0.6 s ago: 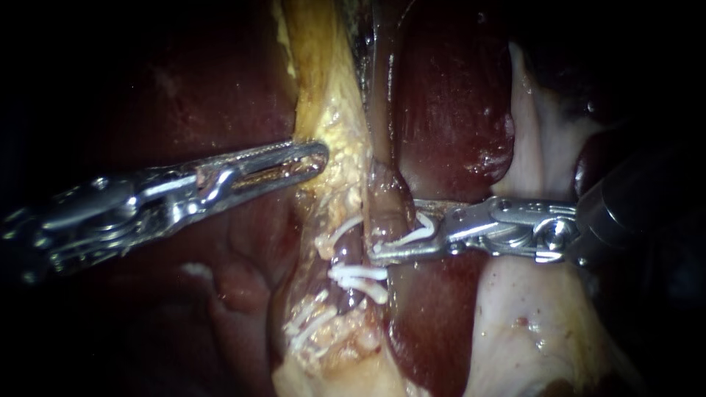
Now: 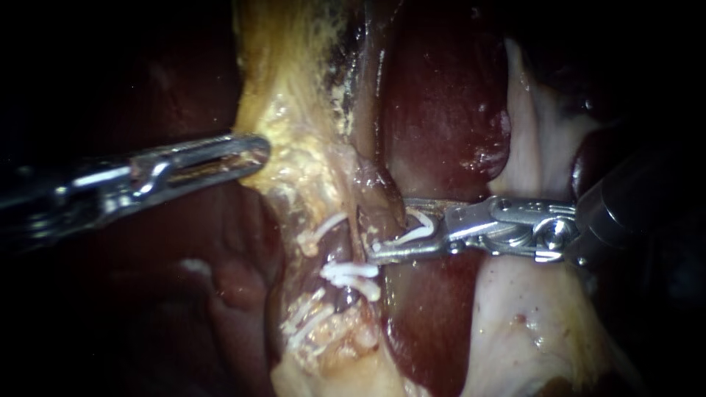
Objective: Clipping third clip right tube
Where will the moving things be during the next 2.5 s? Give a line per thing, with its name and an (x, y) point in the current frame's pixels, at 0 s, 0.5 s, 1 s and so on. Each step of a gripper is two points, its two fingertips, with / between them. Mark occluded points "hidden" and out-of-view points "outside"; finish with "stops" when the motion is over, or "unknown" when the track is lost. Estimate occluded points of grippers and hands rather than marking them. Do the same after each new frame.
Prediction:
white surgical clip: (405, 228) (451, 218) (445, 213) (396, 222) (364, 236) (342, 242)
yellowish gallbladder: (310, 97) (291, 97) (284, 97) stops
left gripper: (269, 144)/(266, 157) (230, 136)/(226, 149) (218, 133)/(216, 147) stops
right gripper: (368, 255)/(378, 203) (412, 243)/(418, 196) (400, 240)/(406, 190) (354, 247)/(362, 202) (324, 258)/(332, 217) (303, 263)/(308, 227)

